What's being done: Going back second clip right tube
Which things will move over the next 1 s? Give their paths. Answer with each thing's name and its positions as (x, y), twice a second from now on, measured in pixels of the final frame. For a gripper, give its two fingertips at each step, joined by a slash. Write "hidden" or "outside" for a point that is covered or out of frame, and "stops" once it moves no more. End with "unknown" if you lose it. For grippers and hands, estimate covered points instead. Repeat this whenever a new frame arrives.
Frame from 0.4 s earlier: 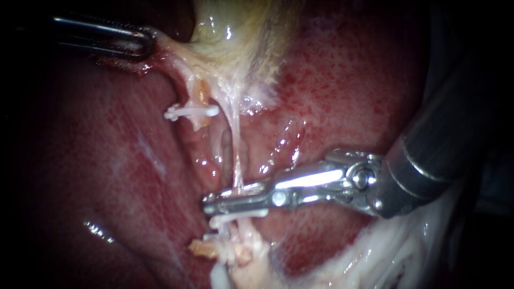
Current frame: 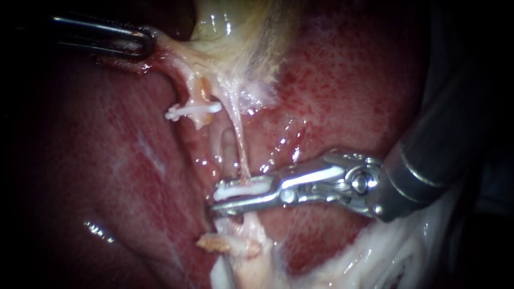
right gripper: (218, 185)/(211, 209) (271, 153)/(265, 198) (317, 131)/(316, 183)

